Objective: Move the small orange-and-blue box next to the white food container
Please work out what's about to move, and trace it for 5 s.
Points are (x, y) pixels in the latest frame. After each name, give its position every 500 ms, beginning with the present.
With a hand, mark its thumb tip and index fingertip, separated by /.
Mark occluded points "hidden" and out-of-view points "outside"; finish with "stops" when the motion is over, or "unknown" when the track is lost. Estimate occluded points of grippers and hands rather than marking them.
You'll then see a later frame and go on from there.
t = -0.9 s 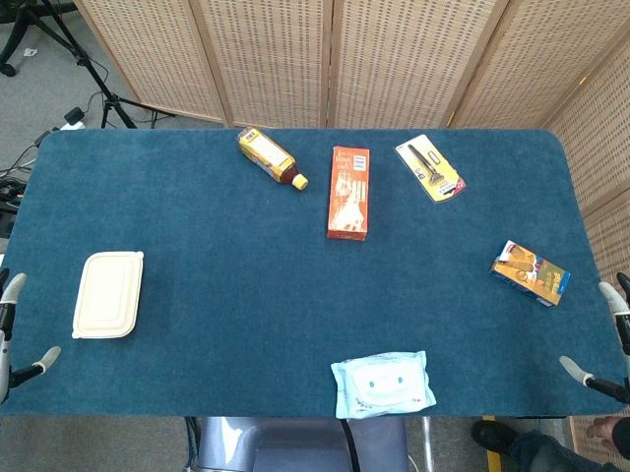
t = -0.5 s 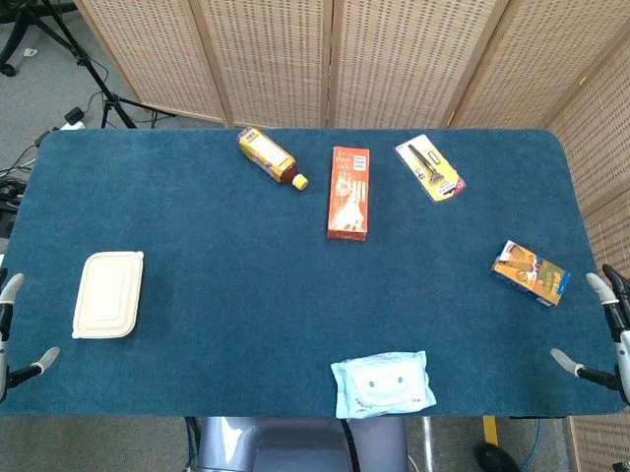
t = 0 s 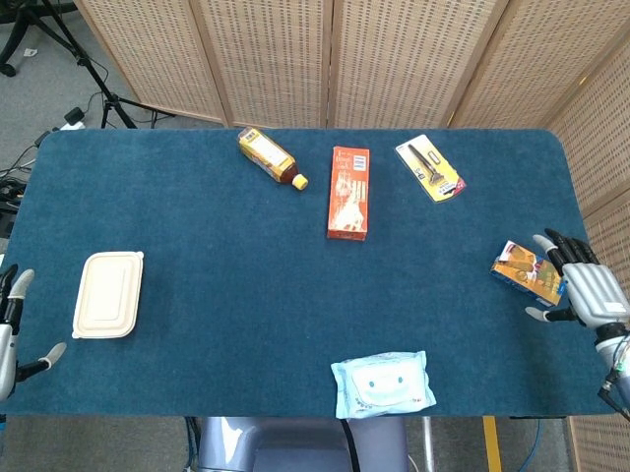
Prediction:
small orange-and-blue box: (531, 273) (531, 273) (531, 273) (525, 268) (451, 259) (349, 273) (316, 290) stops
left robot hand: (64, 344)/(31, 270) (69, 341)/(40, 268) (70, 339)/(41, 266) (68, 337)/(38, 265) (63, 338)/(30, 265) (57, 339)/(20, 265) (52, 340)/(15, 265) (90, 328)/(64, 253) (189, 324)/(194, 254) (288, 328)/(307, 262) (322, 321)/(335, 265)
right robot hand: (527, 310)/(534, 236) (521, 289)/(533, 228) (516, 291)/(526, 236) (510, 283)/(522, 235) (440, 277)/(442, 226) (342, 296)/(338, 238) (322, 301)/(301, 224) (401, 274)/(388, 195) (506, 309)/(519, 233) (553, 333)/(581, 256) (562, 330)/(595, 253)

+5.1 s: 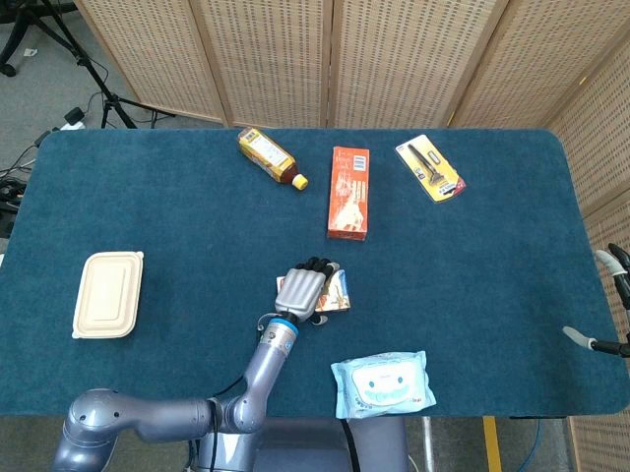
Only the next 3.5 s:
small orange-and-blue box: (313, 292) (291, 291) (222, 284) (170, 281) (176, 286) stops
white food container: (108, 295) (108, 295) (108, 295) (96, 296) stops
left robot hand: (326, 319)/(338, 265) (304, 314)/(317, 263) (235, 308)/(247, 258) (182, 305)/(194, 257) (191, 310)/(204, 255) (198, 315)/(211, 245) (172, 328)/(173, 256) (113, 326)/(93, 255)
right robot hand: (564, 328)/(597, 252) (563, 329)/(596, 253) (547, 336)/(573, 261) (547, 335)/(572, 260) (547, 336)/(573, 261) (549, 337)/(575, 261) (550, 338)/(577, 261) (553, 335)/(583, 260)

